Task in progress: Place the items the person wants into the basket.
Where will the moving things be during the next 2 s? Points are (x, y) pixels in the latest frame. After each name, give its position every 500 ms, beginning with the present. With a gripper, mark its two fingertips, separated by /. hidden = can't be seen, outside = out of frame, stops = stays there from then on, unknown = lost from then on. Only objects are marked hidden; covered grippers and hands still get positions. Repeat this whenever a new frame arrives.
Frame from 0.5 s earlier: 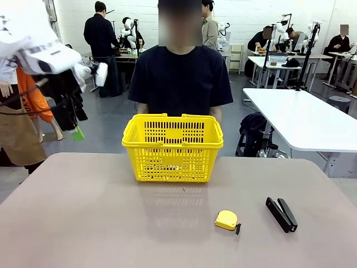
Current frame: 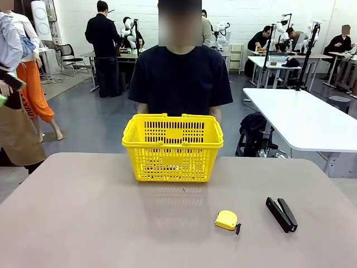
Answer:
robot's left gripper: (4, 102)/(22, 88) outside outside outside outside

